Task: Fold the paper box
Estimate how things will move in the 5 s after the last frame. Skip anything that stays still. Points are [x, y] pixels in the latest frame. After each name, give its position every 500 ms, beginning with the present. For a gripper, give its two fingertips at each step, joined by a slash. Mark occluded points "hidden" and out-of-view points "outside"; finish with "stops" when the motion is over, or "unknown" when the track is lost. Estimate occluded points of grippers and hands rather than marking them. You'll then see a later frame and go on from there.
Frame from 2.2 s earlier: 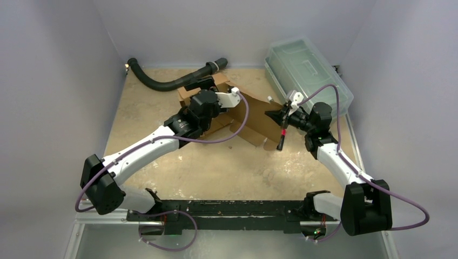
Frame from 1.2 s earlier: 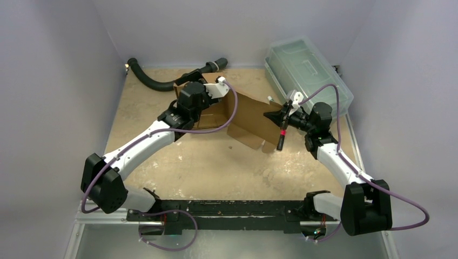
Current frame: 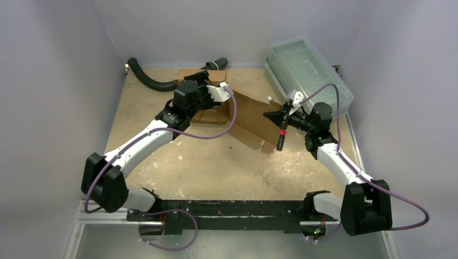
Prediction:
robot's left gripper: [200, 72]/[210, 91] [174, 79]/[200, 92] [158, 99]/[173, 99] [164, 113]/[175, 112] [170, 109]/[182, 109] [174, 102]/[184, 103] [179, 98]/[183, 99] [183, 108]/[184, 108] [186, 120]/[187, 120] [184, 126]/[190, 126] [182, 129]/[191, 128]

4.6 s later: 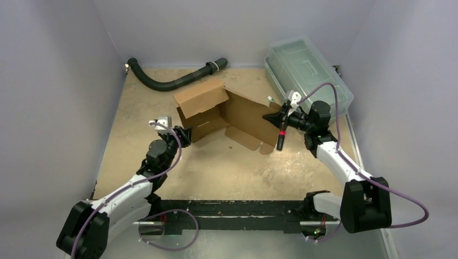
robot's left gripper: [183, 126]/[191, 126] [184, 131]/[193, 130] [176, 102]/[194, 107] [195, 79]/[210, 97] [204, 82]/[213, 102] [202, 83]/[210, 103] [199, 87]/[205, 101] [197, 88]/[202, 98] [197, 89]/[200, 95] [198, 90]/[200, 93] [200, 92]/[200, 93]

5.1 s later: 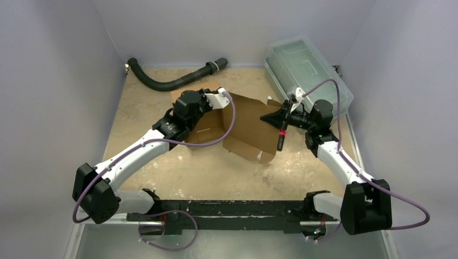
brown cardboard box: [227, 119] [227, 119] [226, 119] [228, 119] [237, 123] stops
robot's left gripper: [200, 92]/[201, 93] [199, 92]/[202, 96] [200, 91]/[200, 92] [201, 92]/[201, 92] [202, 100]/[203, 100] [198, 103]/[198, 104] [199, 105]/[200, 105] [198, 106]/[200, 107] [194, 106]/[200, 110] stops
robot's right gripper: [260, 117]/[260, 117] [261, 116]/[261, 116] [261, 115]/[261, 115] [260, 116]/[261, 113] [260, 119]/[266, 105] [262, 111]/[267, 103] [265, 107]/[265, 107] stops

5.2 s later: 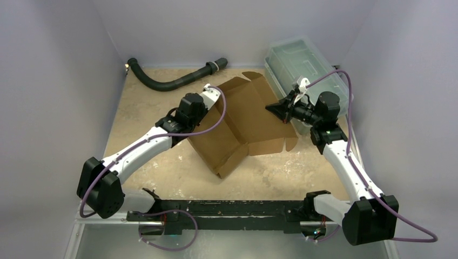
robot's left gripper: [194, 107]/[198, 110] [191, 104]/[202, 110] [201, 103]/[204, 106] [199, 101]/[207, 106] [191, 102]/[204, 111] [189, 109]/[198, 116] [192, 109]/[192, 110] [189, 105]/[195, 110] [189, 106]/[195, 110] [187, 104]/[194, 110] [184, 108]/[190, 113]

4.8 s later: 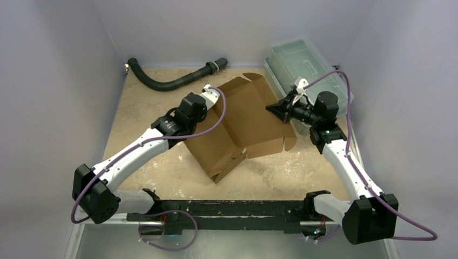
brown cardboard box: [238, 126] [238, 127] [243, 126] [250, 126] [254, 127] [256, 129] [257, 131] [255, 136] [250, 135] [232, 127] [217, 118]
robot's left gripper: [184, 106]/[191, 111] [184, 110]/[189, 113] [188, 112]/[189, 113] [191, 105]/[204, 114] [187, 138]/[202, 141] [189, 131]/[205, 138] [202, 106]/[218, 124] [221, 100]/[231, 118] [222, 107]/[223, 108] [198, 107]/[198, 108] [180, 116]/[181, 116]
robot's right gripper: [266, 106]/[266, 106] [266, 106]/[266, 106] [266, 106]/[266, 106] [274, 104]/[274, 104] [281, 105]/[281, 105] [281, 96]/[281, 96] [272, 104]/[272, 104] [270, 107]/[270, 107] [266, 113]/[271, 97] [276, 115]/[287, 98] [274, 115]/[283, 100]

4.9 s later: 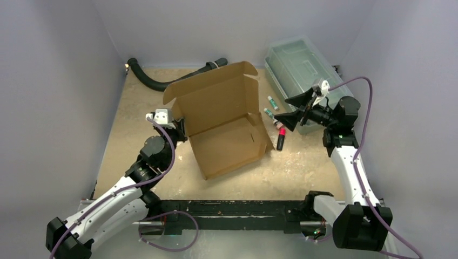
brown cardboard box: [218, 119] [208, 110] [214, 118] [222, 122] [223, 122] [222, 122] [221, 122] [220, 121] [218, 121] stops
robot's left gripper: [182, 116]/[183, 116] [179, 117]/[180, 117] [187, 126]/[188, 126] [195, 129]/[195, 130] [195, 130]/[196, 130] [196, 130]/[197, 130] [194, 129]/[195, 130] [192, 128]/[192, 128] [189, 127]/[189, 128] stops
robot's right gripper: [275, 115]/[285, 100] [258, 124]/[267, 110] [258, 127]/[267, 112] [257, 128]/[266, 113] [252, 121]/[260, 110] [253, 117]/[257, 112] [254, 116]/[254, 116] [254, 114]/[254, 114] [253, 115]/[253, 115] [250, 120]/[250, 120] [249, 121]/[249, 121]

